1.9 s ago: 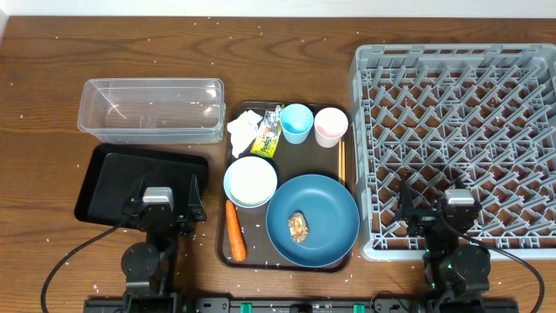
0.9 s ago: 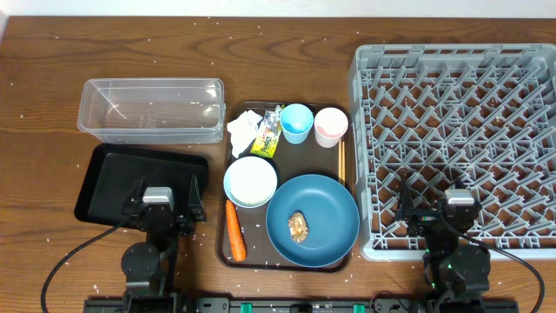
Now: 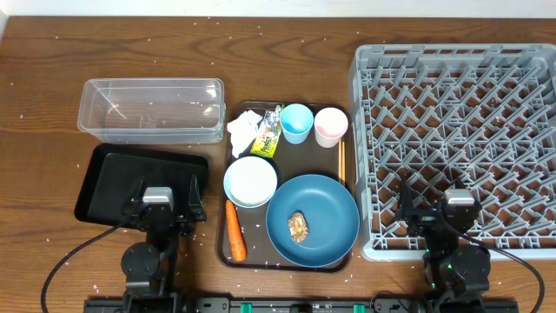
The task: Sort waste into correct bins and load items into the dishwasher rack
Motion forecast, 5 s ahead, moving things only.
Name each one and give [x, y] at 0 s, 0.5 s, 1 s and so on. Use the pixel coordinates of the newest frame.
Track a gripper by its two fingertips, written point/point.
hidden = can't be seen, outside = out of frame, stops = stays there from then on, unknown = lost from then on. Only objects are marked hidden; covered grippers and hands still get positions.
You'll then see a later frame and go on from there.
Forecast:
light blue cup: [296, 123] [296, 123] [296, 123] [296, 123] [296, 124] [295, 124] [294, 125] [294, 128] [296, 123] [315, 132] [317, 138]
robot's left gripper: [149, 191]/[192, 186] [152, 190]/[195, 186] [162, 175]/[206, 175] [167, 157]/[211, 152] [205, 138]/[246, 137] [246, 131]/[275, 135] [264, 146]/[274, 148] [267, 153]/[267, 153] [272, 138]/[273, 139] [310, 138]/[311, 139] [317, 146]/[317, 146]
robot's right gripper: [404, 180]/[453, 180] [404, 179]/[453, 178] [391, 183]/[437, 171] [381, 137]/[425, 135] [391, 142]/[435, 152] [414, 146]/[458, 165] [414, 147]/[457, 167] [414, 149]/[457, 169] [384, 129]/[421, 132] [354, 168]/[360, 128] [329, 175]/[332, 132]

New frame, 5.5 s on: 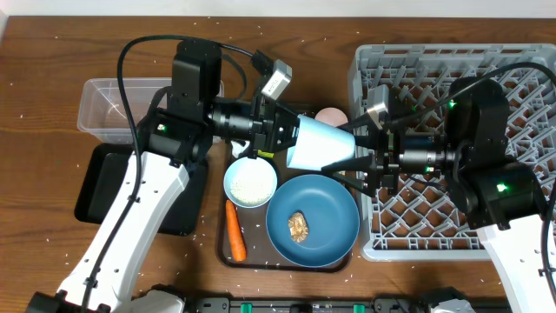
light blue cup: [319, 144] [347, 147] [417, 157] [487, 167] [526, 174] [518, 177] [510, 180] stops
pink cup: [330, 127] [330, 127] [330, 127] [330, 127] [330, 127] [330, 127] [330, 127] [327, 127] [321, 130] [314, 130] [311, 128]
robot's left gripper: [319, 145]/[319, 146] [313, 134]/[322, 150] [281, 116]/[301, 133] [278, 118]/[299, 133] [276, 121]/[297, 135] [273, 122]/[296, 135] [272, 125]/[304, 140] [279, 133]/[303, 142] [287, 145]/[295, 148] [290, 156]/[291, 157] [292, 143]/[292, 143]
robot's right gripper: [324, 167]/[329, 136] [328, 159]/[337, 137] [416, 141]/[438, 141] [533, 159]/[548, 181] [524, 170]/[532, 193] [514, 154]/[525, 198] [476, 131]/[501, 164] [462, 139]/[492, 171] [463, 141]/[494, 173] [461, 143]/[494, 173] [408, 139]/[434, 136]

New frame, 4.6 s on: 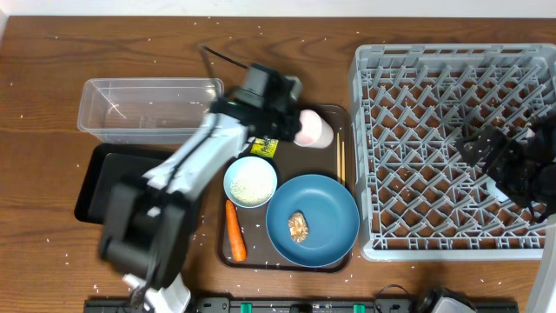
pink cup: [313, 130] [310, 128] [310, 134] [308, 135] [307, 136] [320, 133] [432, 129] [485, 143] [516, 161] [547, 178] hidden
robot's left gripper: [286, 151]/[287, 151] [297, 146]/[298, 146] [305, 151]/[306, 151] [303, 149]/[303, 149] [303, 148]/[303, 149] [287, 136]/[299, 143] [271, 134]/[289, 141] [269, 137]/[288, 143] [268, 141]/[286, 147] stops
robot's right gripper: [459, 143]/[493, 172] [395, 139]/[419, 129] [342, 156]/[357, 124] [314, 158]/[324, 123] [314, 154]/[320, 129] [323, 148]/[334, 131] [431, 138]/[454, 144] outside outside outside outside

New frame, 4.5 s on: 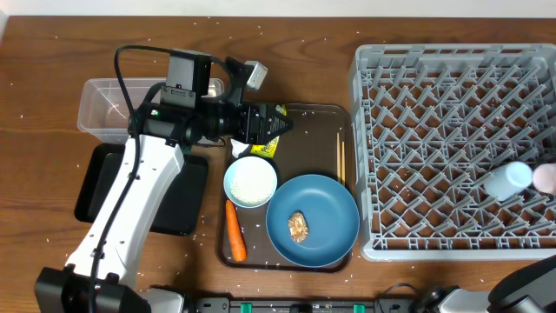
yellow and silver wrapper: [268, 132] [268, 132] [268, 132] [268, 132] [268, 132] [251, 128] [221, 120] [191, 113] [185, 119] stops
robot's left gripper: [267, 142]/[286, 148] [267, 144]/[286, 150] [238, 150]/[260, 153] [222, 145]/[247, 149] [251, 136]/[273, 143] [266, 144]/[267, 145] [245, 114]/[246, 114] [173, 117]/[177, 115] [188, 125]/[213, 121] [233, 142]/[254, 150] [235, 148]/[241, 151]
robot's right gripper: outside outside [525, 113]/[541, 143] [420, 124]/[453, 137] [418, 132]/[451, 148] [417, 135]/[450, 153] stops

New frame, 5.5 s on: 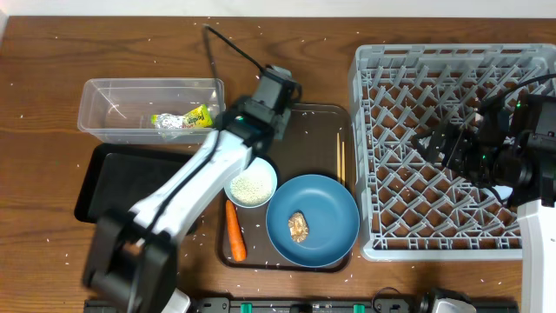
light blue bowl: [250, 182] [250, 182] [250, 182] [250, 182] [250, 182] [250, 182] [250, 173] [248, 164] [249, 164] [249, 164] [259, 165]
white rice: [251, 184] [251, 184] [251, 184] [251, 184] [251, 184] [251, 184] [251, 177] [250, 169] [250, 169] [251, 169] [260, 169]
robot's left gripper: [248, 129]/[249, 129] [189, 110]/[189, 110] [168, 126]/[200, 124] [220, 163]/[245, 168] [241, 184]/[261, 187] [244, 186]/[257, 187] [255, 176]/[261, 177] [241, 179]/[258, 183] [224, 172]/[244, 176] [204, 183]/[221, 184] [223, 192]/[233, 194]

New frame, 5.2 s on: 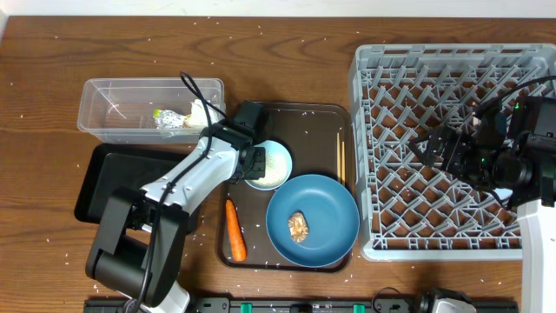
light blue bowl: [266, 165] [268, 165] [263, 162] [216, 166] [177, 171] [157, 171] [138, 171] [135, 171] [140, 170] stops
white rice: [267, 169] [268, 169] [264, 164] [217, 168] [185, 178] [179, 187] [173, 196] stops
robot's left gripper: [225, 191]/[235, 192] [230, 189]/[232, 190] [228, 184]/[229, 184] [175, 182]/[176, 182] [96, 208]/[97, 207] [79, 203]/[80, 202] [106, 188]/[107, 189] [115, 176]/[115, 177] [121, 169]/[122, 170] [119, 172]/[120, 173] [109, 191]/[110, 191]

